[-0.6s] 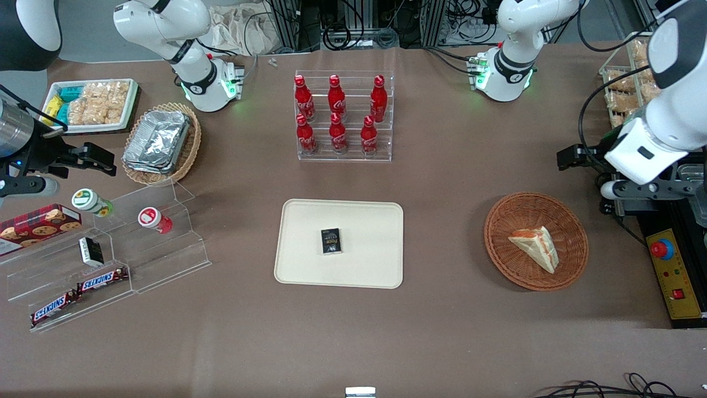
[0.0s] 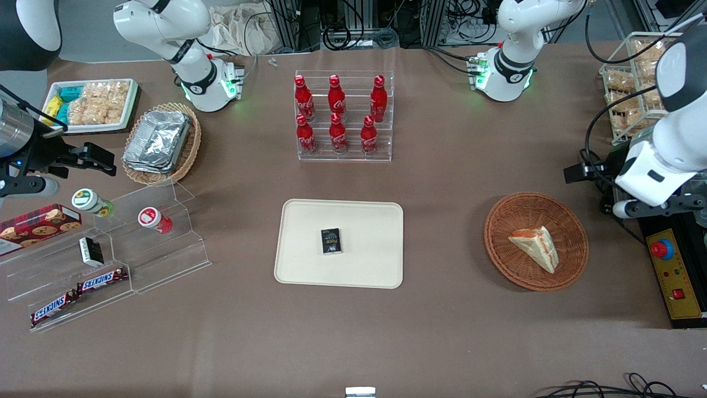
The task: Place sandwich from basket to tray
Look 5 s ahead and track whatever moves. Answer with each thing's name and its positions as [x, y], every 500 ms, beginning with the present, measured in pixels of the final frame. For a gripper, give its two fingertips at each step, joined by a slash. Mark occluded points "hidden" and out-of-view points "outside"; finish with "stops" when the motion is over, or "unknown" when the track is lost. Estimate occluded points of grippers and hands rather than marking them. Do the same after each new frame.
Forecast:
triangular wrapped sandwich: [536, 247] [536, 247] [536, 247] [536, 247] [536, 247] [536, 247] [537, 247] [541, 247] [533, 244] [492, 237] hidden
gripper: [568, 188]/[609, 182] [541, 228]/[566, 208] [545, 247]/[564, 224] [539, 250]/[556, 226] [553, 255]/[569, 229] [542, 258]/[558, 233] [533, 257]/[546, 234] [532, 253]/[538, 244] [543, 244]/[549, 238] [465, 231]/[472, 229] [411, 236]/[419, 236]

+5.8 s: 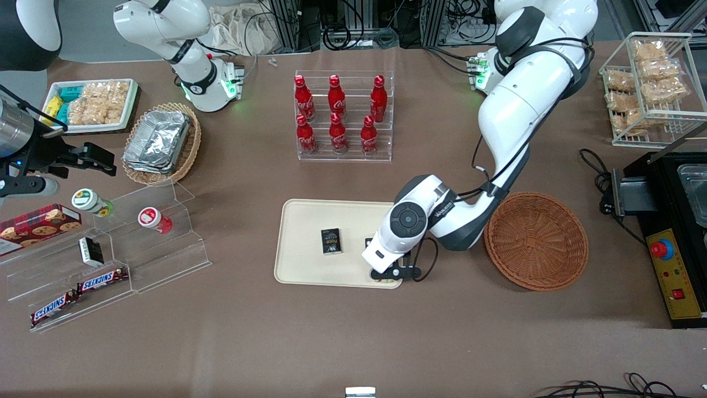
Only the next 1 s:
gripper: [383, 253]/[389, 253] [380, 253]/[390, 253] [394, 245]/[428, 238]

